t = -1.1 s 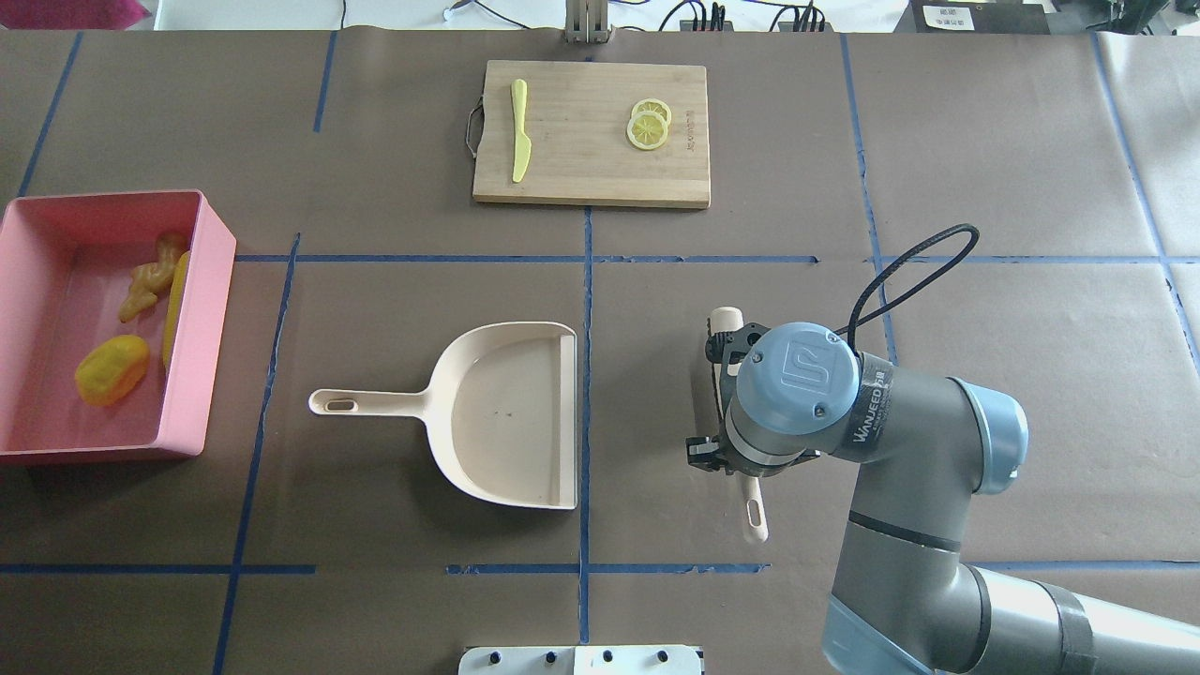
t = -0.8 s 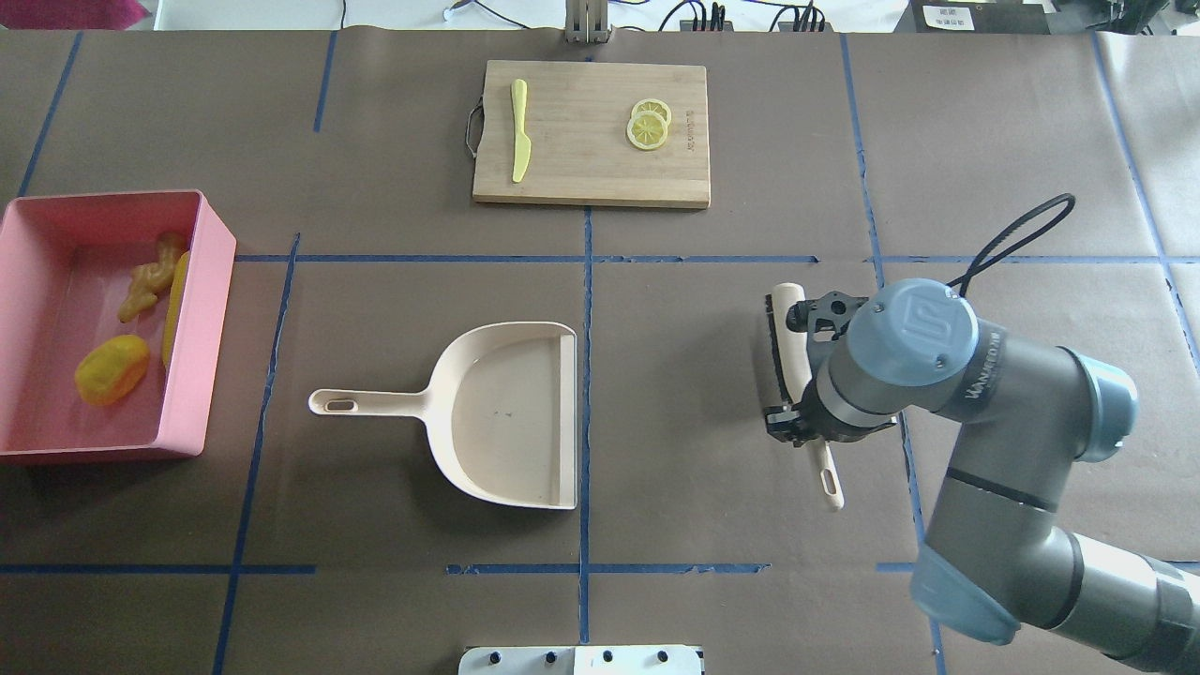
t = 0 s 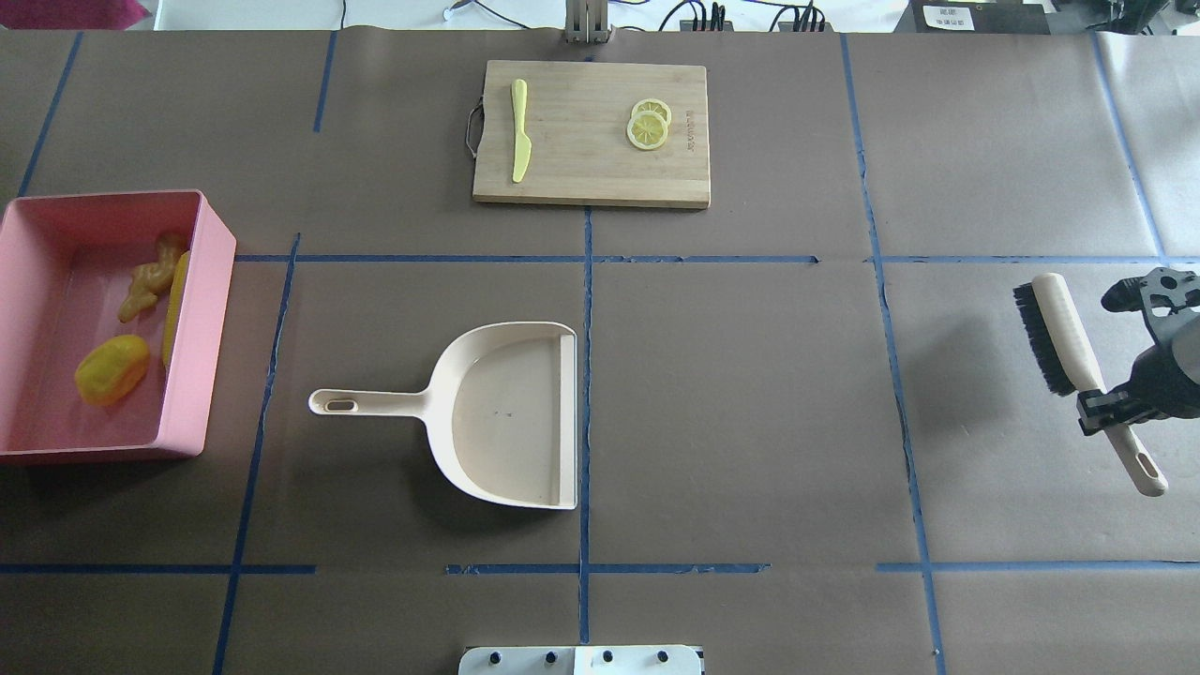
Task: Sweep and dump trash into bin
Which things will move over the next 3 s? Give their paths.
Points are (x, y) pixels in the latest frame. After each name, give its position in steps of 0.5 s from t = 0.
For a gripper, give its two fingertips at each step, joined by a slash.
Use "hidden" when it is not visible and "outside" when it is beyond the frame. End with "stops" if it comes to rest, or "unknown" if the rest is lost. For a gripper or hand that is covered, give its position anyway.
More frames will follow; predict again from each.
beige hand brush with black bristles: (1082, 369) (1139, 398) (1141, 409) (1131, 421) stops
robot's right gripper: (1049, 419)/(1068, 416) (1112, 447)/(1132, 444) (1117, 452)/(1140, 450) (1102, 441)/(1171, 434) (1190, 387)/outside outside outside

